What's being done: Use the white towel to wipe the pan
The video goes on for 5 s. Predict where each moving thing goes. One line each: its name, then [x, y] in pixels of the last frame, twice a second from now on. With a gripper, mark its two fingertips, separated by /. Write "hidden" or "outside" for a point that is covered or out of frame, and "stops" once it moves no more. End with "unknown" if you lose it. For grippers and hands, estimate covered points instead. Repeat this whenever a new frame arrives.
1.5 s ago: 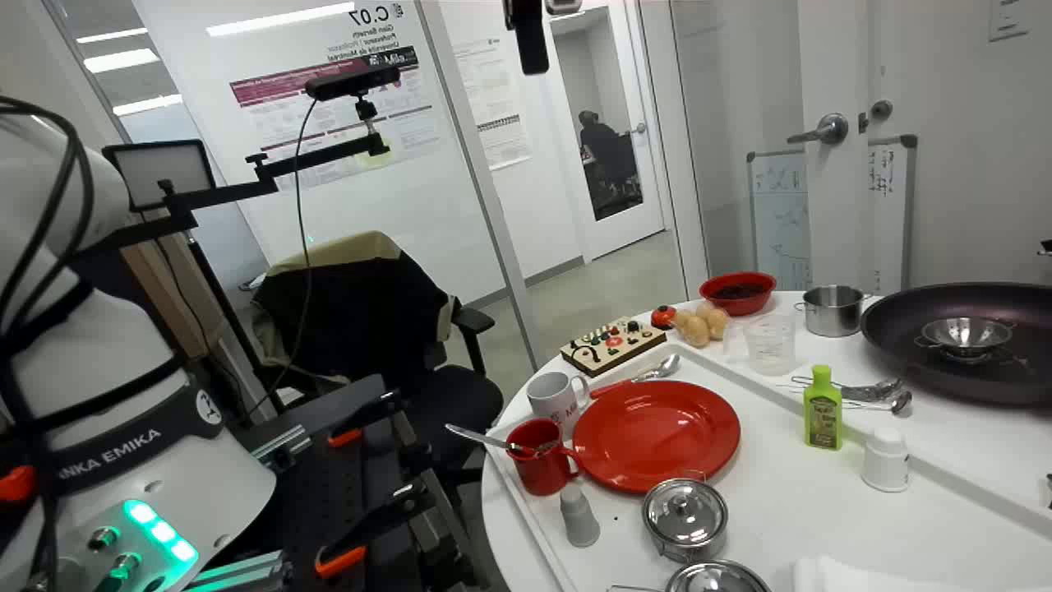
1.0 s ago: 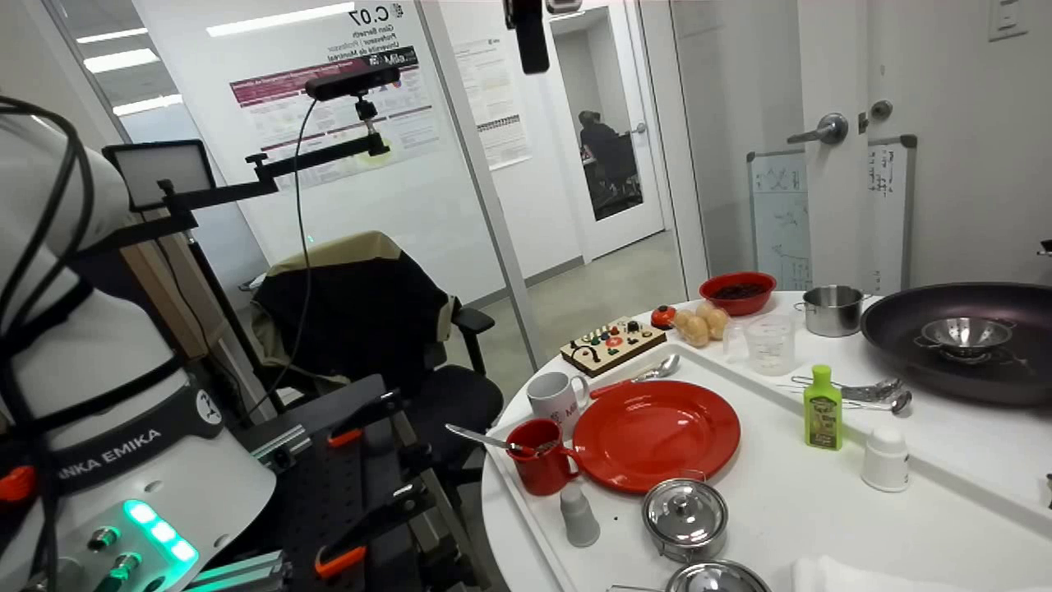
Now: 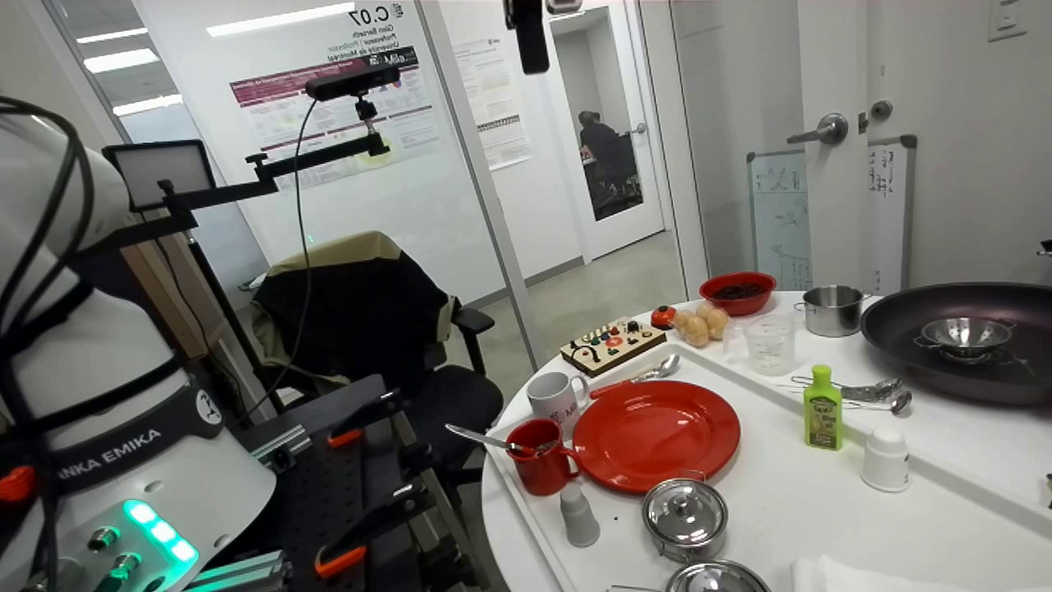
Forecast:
gripper: [573, 6]/[544, 69] [621, 63]/[578, 106] [705, 174]/[645, 177] [765, 277]/[696, 245] [796, 378]/[730, 314] [868, 467]/[793, 384] [961, 547]/[864, 450] outside/[878, 530] outside/[942, 589] outside/[905, 578] outside/[901, 557]

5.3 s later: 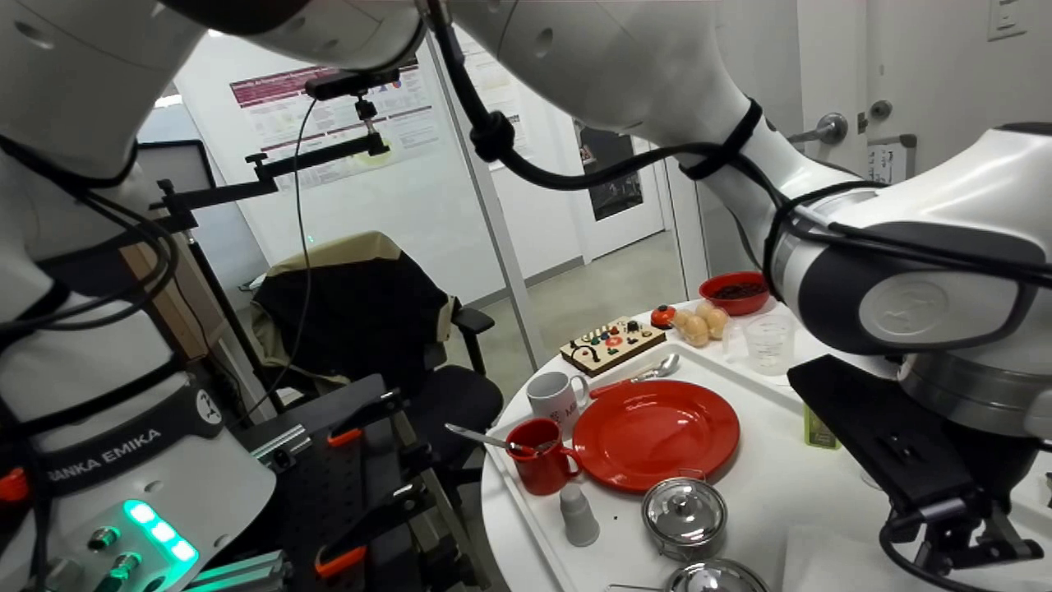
gripper: [931, 581]/[902, 546] [892, 494]/[882, 486] [930, 530]/[872, 476] outside/[899, 534] outside/[886, 558] outside/[877, 577] outside/[876, 590] outside/[904, 568] outside/[900, 532] outside/[894, 547] outside/[893, 565]

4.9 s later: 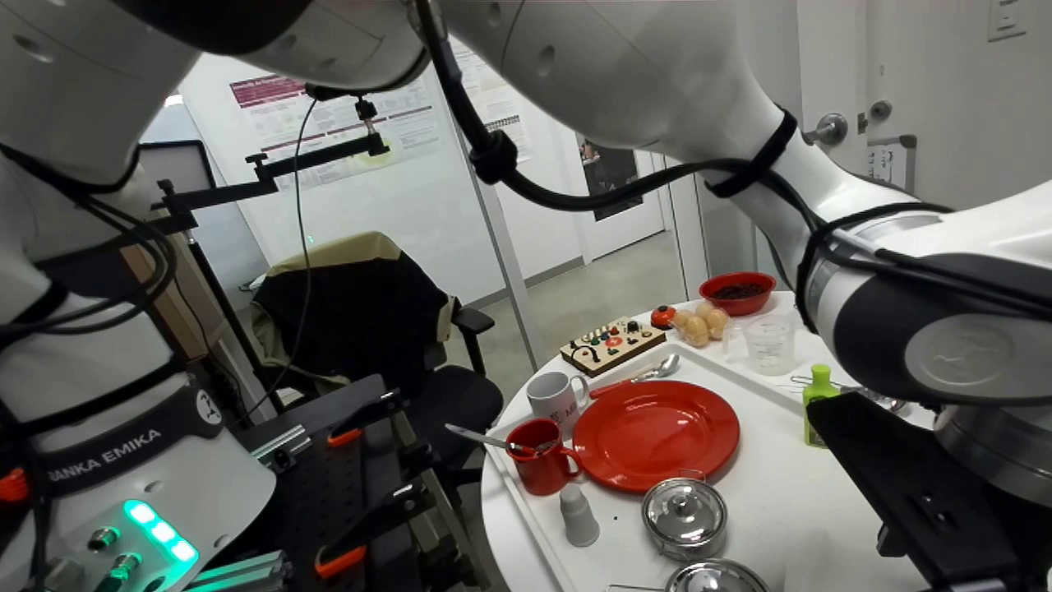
white towel with red stripes: [888, 579] [888, 579] [888, 579] hidden hidden hidden hidden hidden hidden [917, 564] [871, 516]
gripper: outside/[893, 564] outside/[890, 566] outside/[889, 566] outside/[884, 574] outside outside outside outside outside [889, 579]/[865, 562] [830, 529]/[807, 517]

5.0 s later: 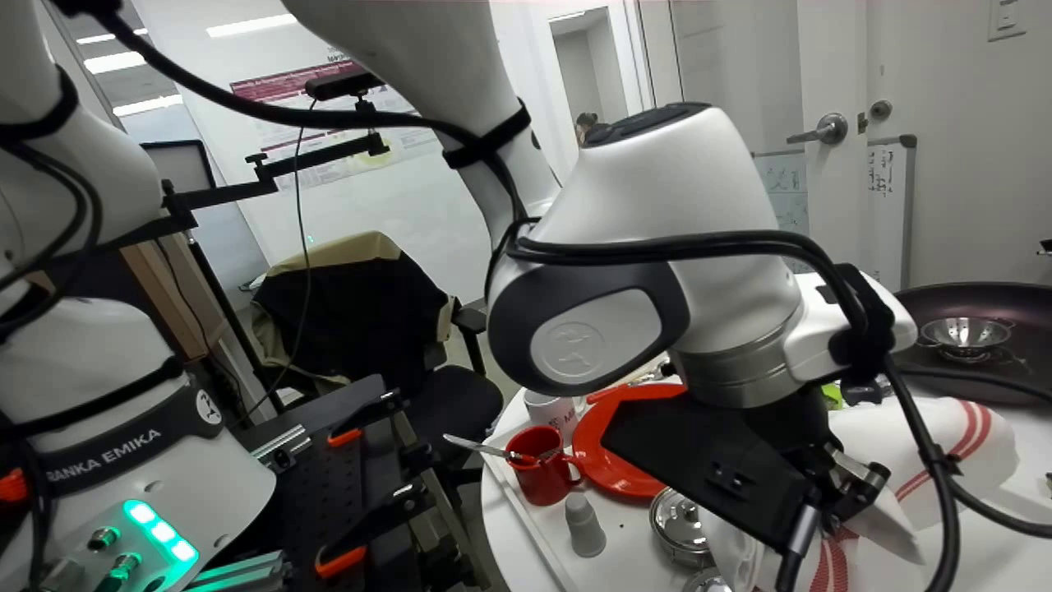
white towel with red stripes: [871, 516] [837, 489] [802, 462] [756, 425] [697, 380] [677, 364] [646, 370] [631, 388] stops
gripper: [830, 529]/[807, 517] [800, 486]/[778, 480] [778, 446]/[757, 443] [741, 405]/[721, 406] [688, 359]/[672, 362] [670, 336]/[655, 340] [643, 337]/[629, 342] [626, 353]/[613, 357] [625, 354]/[613, 358] stops

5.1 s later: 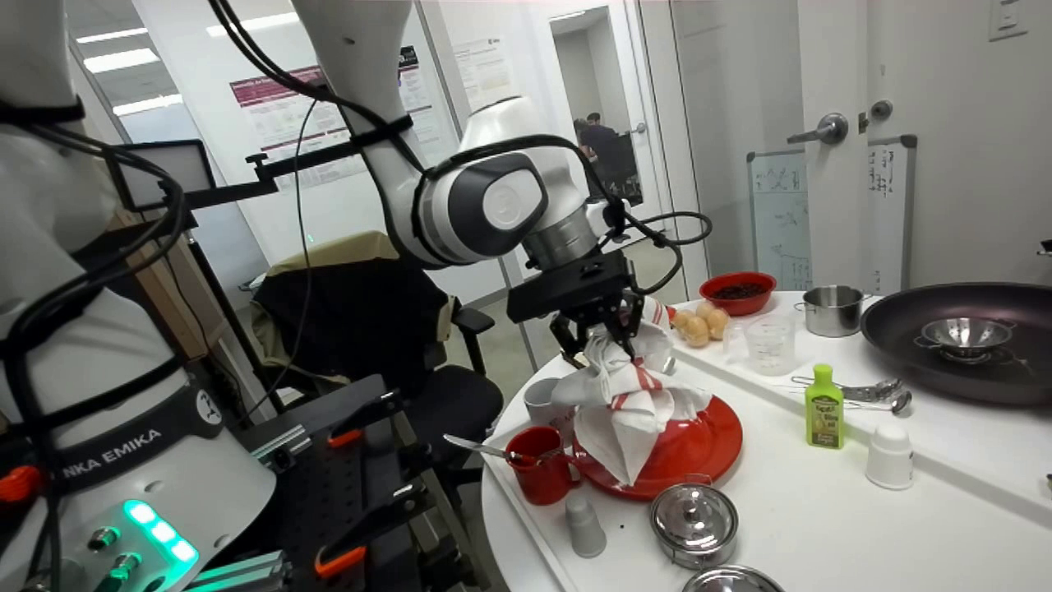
white towel with red stripes: [633, 396] [651, 407] [656, 427] [650, 435] [641, 438] [648, 439] [691, 434] [685, 433] [651, 437] [635, 442] [665, 446]
gripper: [629, 361]/[616, 364] [650, 373]/[637, 375] [659, 407]/[647, 408] [648, 430]/[636, 429] [629, 438]/[617, 439] [628, 438]/[616, 440] [689, 416]/[676, 416] [694, 412]/[681, 412] [630, 427]/[619, 428] [621, 433]/[609, 436] [661, 435]/[649, 436]

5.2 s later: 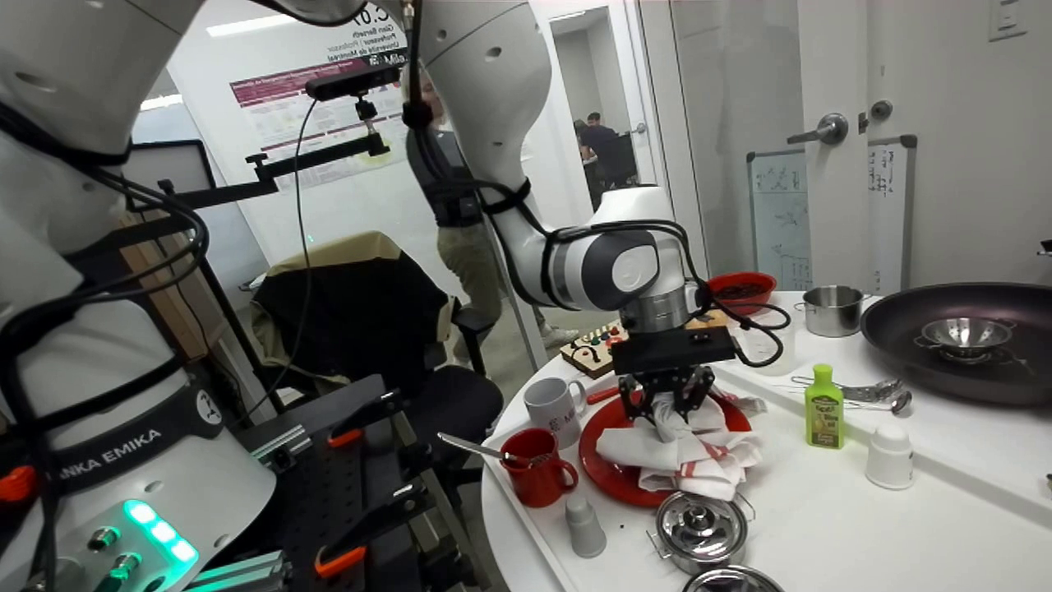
white towel with red stripes: [682, 446] [667, 447] [690, 447] [717, 447] [737, 449] [694, 446] [663, 446] [671, 447] [709, 439] [746, 435] [789, 433]
gripper: [681, 433]/[668, 435] [665, 439]/[653, 441] [638, 442]/[627, 444] [705, 433]/[692, 434] [745, 432]/[731, 433] [683, 432]/[671, 434] [643, 440]/[632, 443] [662, 438]/[651, 441] [708, 429]/[696, 432] [732, 390]/[717, 391] [787, 398]/[770, 396]

